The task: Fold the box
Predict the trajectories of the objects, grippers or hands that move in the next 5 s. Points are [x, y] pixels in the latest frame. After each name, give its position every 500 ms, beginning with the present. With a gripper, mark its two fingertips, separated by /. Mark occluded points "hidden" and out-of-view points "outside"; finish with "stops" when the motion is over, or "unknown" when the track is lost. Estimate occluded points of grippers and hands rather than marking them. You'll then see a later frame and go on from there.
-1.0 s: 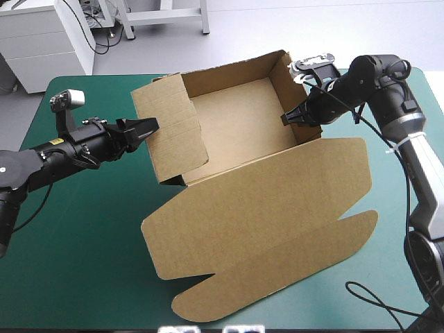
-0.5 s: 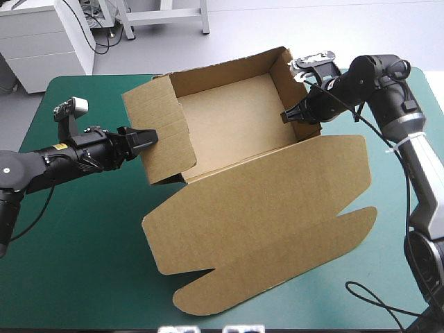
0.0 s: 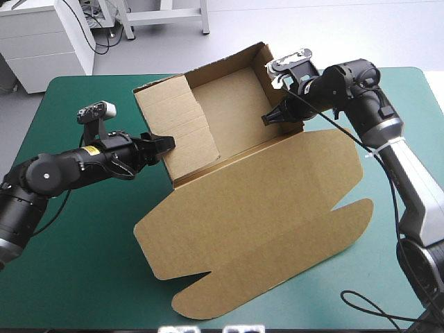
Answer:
brown cardboard box: [246, 184] [247, 181] [248, 179] [244, 181] [239, 190] [237, 203] [233, 204] [230, 203] stops
left gripper: [171, 141]/[171, 147] [168, 145]/[167, 151] [166, 148]/[163, 154] [165, 151]/[161, 156] [169, 152]/[165, 155] [177, 151]/[173, 153] [178, 153]/[174, 153] [178, 149]/[174, 149] [178, 135]/[174, 136] [164, 120]/[161, 122] [127, 159]/[126, 161]
right gripper: [277, 117]/[284, 114] [277, 114]/[284, 112] [277, 113]/[284, 111] [279, 117]/[285, 115] [281, 130]/[287, 129] [280, 147]/[286, 146] [276, 153]/[283, 153] [272, 156]/[279, 156] [266, 131]/[271, 131] [264, 115]/[271, 116] [266, 126]/[278, 124]

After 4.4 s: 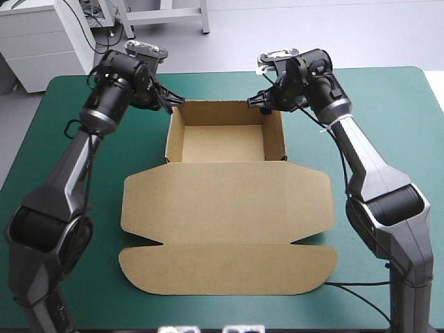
brown cardboard box: [228, 203] [228, 203] [228, 203] [241, 198] [276, 183] [311, 168] [340, 163] [359, 174] [375, 182] stops
left gripper: [172, 112]/[169, 113] [135, 151]/[134, 153] [97, 190]/[99, 193] [74, 218]/[78, 221] [76, 227]/[80, 230] [78, 237]/[82, 240] [79, 243]/[83, 246] [79, 244]/[83, 246] [79, 245]/[83, 247] [79, 246]/[84, 249] [84, 246]/[89, 249]
right gripper: [264, 113]/[269, 114] [265, 124]/[277, 122] [267, 134]/[284, 130] [282, 136]/[301, 131] [322, 121]/[337, 118] [361, 107]/[372, 106] [393, 104]/[403, 104] [412, 119]/[425, 121] [425, 126]/[440, 129] [406, 112]/[413, 113] [376, 214]/[381, 211]

